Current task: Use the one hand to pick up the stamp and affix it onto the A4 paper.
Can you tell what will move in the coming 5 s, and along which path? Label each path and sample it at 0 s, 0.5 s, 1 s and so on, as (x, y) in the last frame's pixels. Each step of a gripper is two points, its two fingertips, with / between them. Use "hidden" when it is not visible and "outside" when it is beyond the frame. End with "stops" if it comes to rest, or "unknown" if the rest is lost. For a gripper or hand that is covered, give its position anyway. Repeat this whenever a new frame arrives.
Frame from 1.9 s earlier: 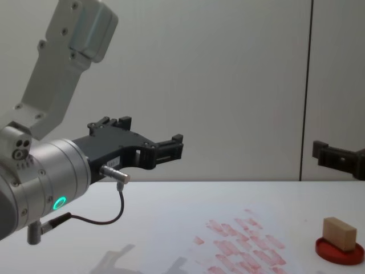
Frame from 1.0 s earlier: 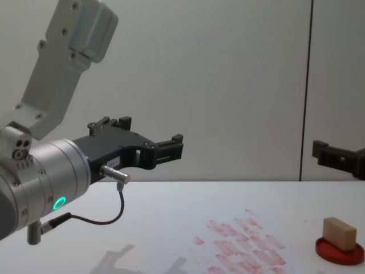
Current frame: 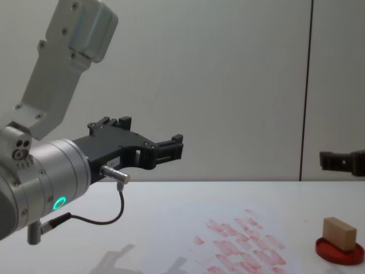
wooden block stamp: (339, 234) (339, 234) (339, 235) (339, 235) (338, 236) (336, 231) (331, 223) (309, 184) (274, 153) (243, 172) (230, 199)
round red ink pad: (339, 251) (339, 251) (339, 251) (339, 251) (339, 251) (337, 249) (332, 245) stops
right gripper: (323, 159)/(364, 148) (317, 183)/(364, 172) (316, 200)/(359, 189) (320, 211)/(350, 203) (324, 222)/(340, 218) (323, 221)/(334, 218) (319, 212)/(331, 210) (298, 173)/(309, 171) (263, 141)/(273, 139) (231, 162)/(242, 159) (218, 190)/(228, 187)

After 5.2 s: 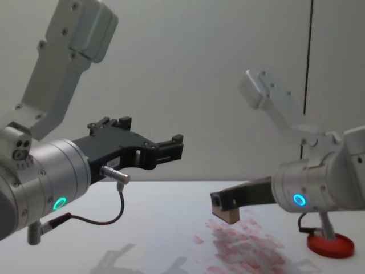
wooden block stamp: (226, 208) (219, 225) (218, 230) (218, 228) (219, 223) (225, 211) (254, 173) (283, 134) (323, 167) (334, 203) (336, 225)
right gripper: (214, 199)/(224, 196) (207, 216)/(218, 214) (207, 221)/(217, 218) (207, 222)/(218, 219) (208, 220)/(219, 217) (214, 210)/(225, 207) (243, 171)/(254, 168) (271, 132)/(282, 129) (310, 163)/(322, 160) (321, 200)/(332, 197) (323, 223)/(335, 219)

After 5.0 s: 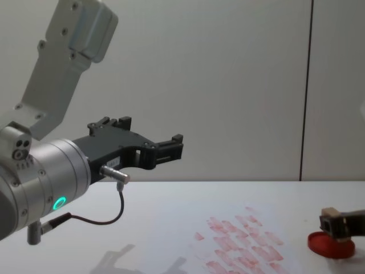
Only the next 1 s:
right gripper: (323, 223)/(335, 219) (311, 210)/(344, 201) (302, 199)/(352, 187)

